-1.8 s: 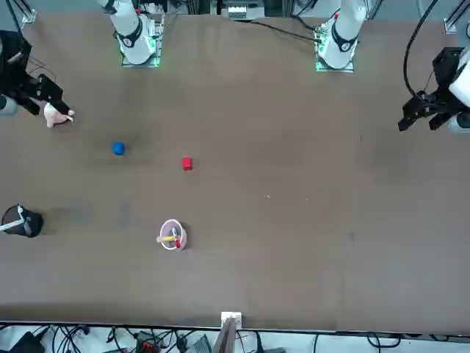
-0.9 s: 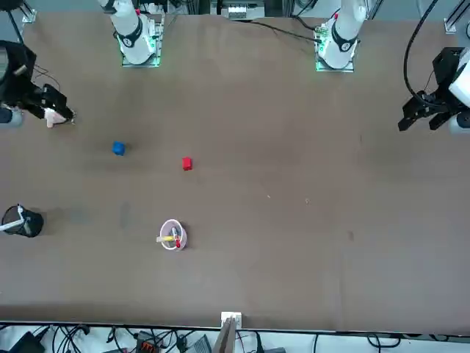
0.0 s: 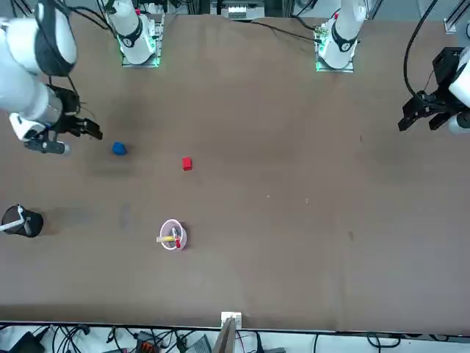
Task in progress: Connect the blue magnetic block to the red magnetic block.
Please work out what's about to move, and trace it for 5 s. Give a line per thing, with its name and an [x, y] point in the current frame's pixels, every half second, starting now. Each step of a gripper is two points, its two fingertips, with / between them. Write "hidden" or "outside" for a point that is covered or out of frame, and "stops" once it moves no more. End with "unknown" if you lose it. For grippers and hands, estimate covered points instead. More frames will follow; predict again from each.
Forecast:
blue magnetic block: [119, 149] [119, 149] [119, 149] [119, 149] [119, 149] [116, 154] [116, 161] [119, 165] [122, 168] stops
left gripper: [101, 138]/[79, 136] [115, 144]/[96, 141] [121, 149]/[103, 145] [127, 153]/[110, 149] [126, 153]/[112, 150] [122, 157]/[111, 154] [122, 164]/[110, 160] [125, 167]/[114, 164] [128, 170]/[116, 167] [128, 170]/[115, 168] [137, 166]/[120, 164]

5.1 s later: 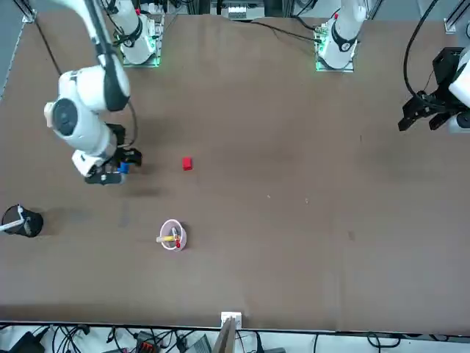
red magnetic block: [187, 164] [187, 164] [187, 164] [187, 164] [186, 164] [177, 169] [160, 175] [139, 176] [132, 175] [133, 172] [132, 171]
left gripper: [140, 165]/[121, 163] [175, 160]/[158, 159] [195, 159]/[178, 158] [195, 162]/[181, 161] [192, 164]/[181, 163] [183, 170]/[173, 166] [164, 179]/[157, 170] [139, 182]/[139, 171] [132, 181]/[133, 169] [133, 178]/[133, 166] [132, 177]/[133, 165]

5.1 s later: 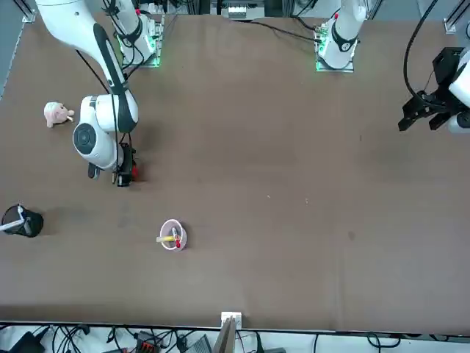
left gripper: [131, 176]/[132, 165] [130, 176]/[131, 165] [130, 176]/[131, 164] [130, 177]/[131, 163] [130, 177]/[131, 162] [131, 178]/[130, 162] [132, 179]/[128, 161] [125, 178]/[119, 162] [108, 175]/[95, 164] [86, 168]/[65, 163] [73, 157]/[47, 155]

